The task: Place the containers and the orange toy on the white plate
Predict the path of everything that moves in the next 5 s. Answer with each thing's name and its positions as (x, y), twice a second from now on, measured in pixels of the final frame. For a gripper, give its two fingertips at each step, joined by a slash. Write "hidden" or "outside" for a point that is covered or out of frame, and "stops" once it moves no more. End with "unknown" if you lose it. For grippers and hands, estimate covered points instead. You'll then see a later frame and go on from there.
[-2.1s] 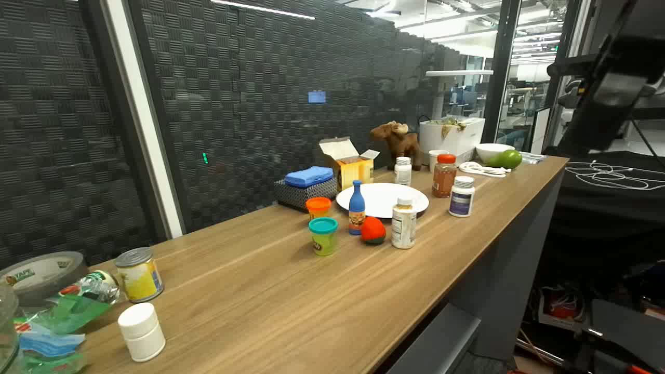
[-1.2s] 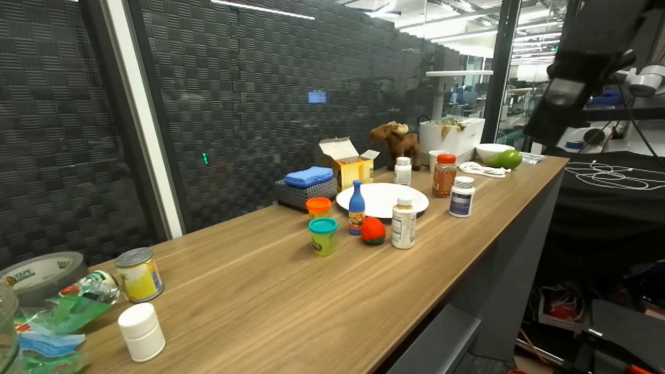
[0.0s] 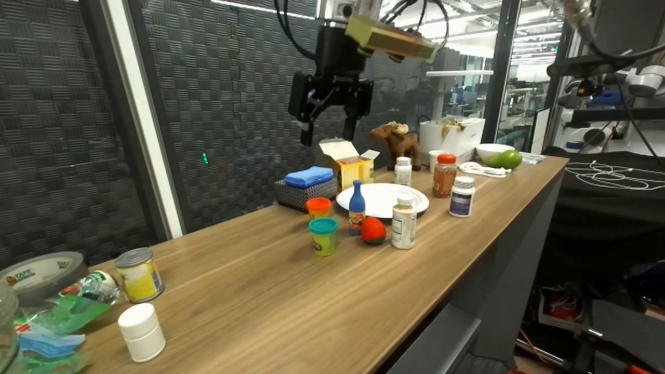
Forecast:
play-doh tub with orange lid: (319, 211) (319, 211) (319, 211) (319, 211) (319, 211) (319, 211) (320, 209) (327, 192) (337, 169) (358, 174) (363, 181)
gripper: (345, 140)/(307, 144) (334, 164)/(298, 173) (336, 179)/(302, 188) (336, 188)/(303, 196) (337, 194)/(306, 203) (335, 204)/(306, 213) (330, 205)/(313, 211) (326, 183)/(309, 189) (346, 159)/(329, 163) (370, 169)/(355, 174) (373, 175)/(358, 180)

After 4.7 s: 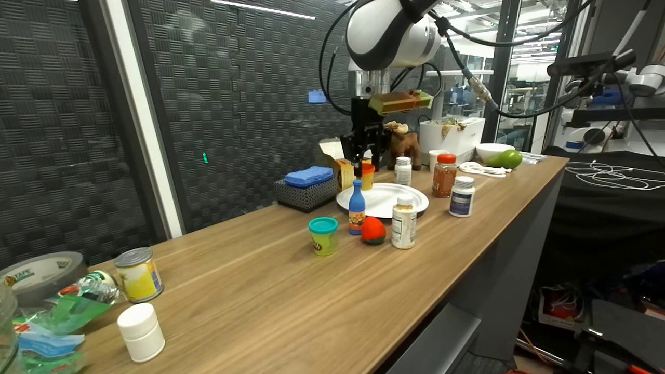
gripper: (374, 172)/(359, 176) (371, 179)/(356, 184) (370, 177)/(350, 183) (360, 144)/(331, 151) (313, 150)/(282, 164) (315, 191)/(293, 216) (323, 204)/(311, 232) (331, 218)/(324, 247) (330, 221)/(325, 237) (329, 212)/(322, 237) (328, 211)/(321, 238)

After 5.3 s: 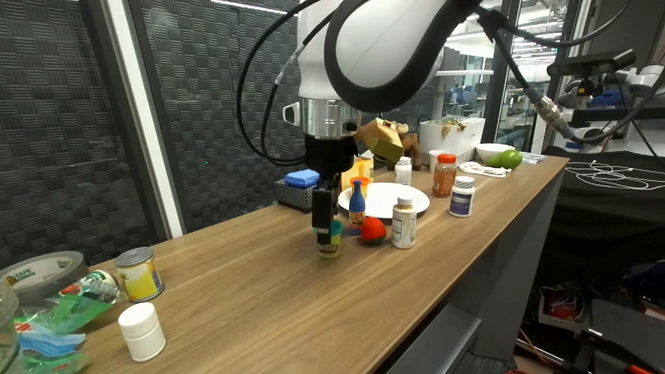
play-doh tub with teal lid: (328, 238) (328, 237) (329, 220) (333, 191) (338, 162) (361, 173) (374, 183) (375, 192) (370, 196) (360, 197) (356, 197)
gripper: (330, 214)/(324, 242) (332, 222)/(327, 241) (324, 208)/(318, 222) (326, 154)/(315, 162) (345, 153)/(333, 161) (367, 164)/(354, 172) (384, 176)/(367, 183) (386, 185)/(368, 192) (381, 188)/(362, 194) (371, 192)/(352, 196) (368, 191)/(349, 195)

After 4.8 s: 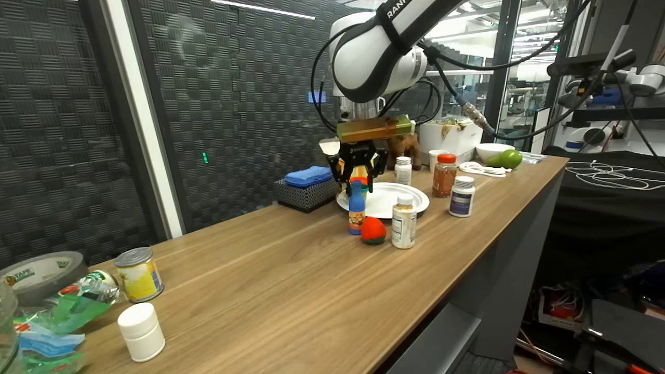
small white pill bottle: (403, 172) (403, 172) (403, 172) (403, 172) (403, 172) (403, 172) (403, 172) (401, 169) (393, 163) (386, 172) (382, 181)
gripper: (369, 192)/(350, 195) (370, 188)/(344, 192) (374, 170)/(340, 175) (397, 144)/(365, 147) (414, 145)/(383, 145) (419, 157)/(389, 155) (415, 166)/(393, 166) (413, 165)/(397, 165) (396, 153)/(381, 154) (385, 164)/(369, 167) (392, 172)/(375, 175)

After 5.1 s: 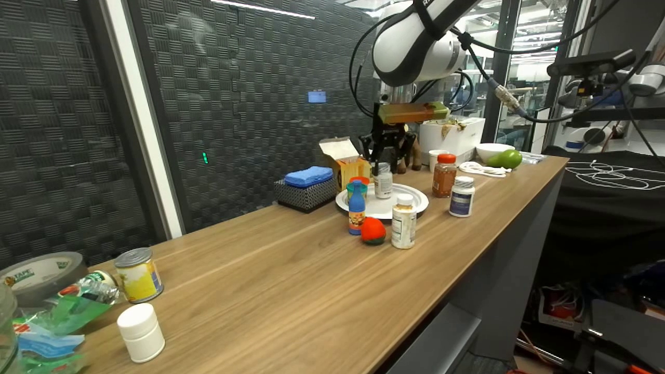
spice jar with red lid: (444, 177) (444, 177) (444, 177) (444, 177) (444, 177) (444, 177) (444, 177) (444, 177) (444, 177) (436, 172) (419, 162)
gripper: (392, 173)/(376, 175) (391, 176)/(375, 177) (392, 174)/(372, 175) (413, 148)/(381, 151) (459, 137)/(424, 140) (474, 139)/(440, 143) (471, 150)/(438, 155) (464, 153)/(432, 158) (456, 161)/(438, 163) (451, 148)/(434, 150) (422, 121)/(406, 122)

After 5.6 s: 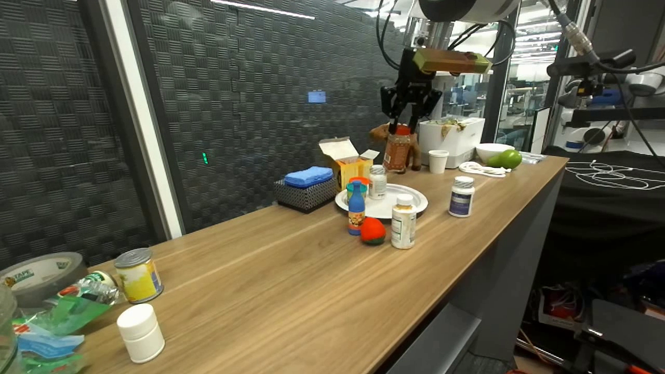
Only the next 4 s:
spice jar with red lid: (398, 150) (400, 149) (401, 147) (403, 148) (408, 163) (405, 179) (402, 184) stops
gripper: (410, 133)/(393, 134) (408, 128)/(391, 129) (412, 115)/(396, 116) (416, 130)/(399, 131) (419, 146)/(403, 148) (417, 162)/(402, 164) (412, 166)/(397, 168) (411, 165)/(396, 167) (419, 142)/(391, 145)

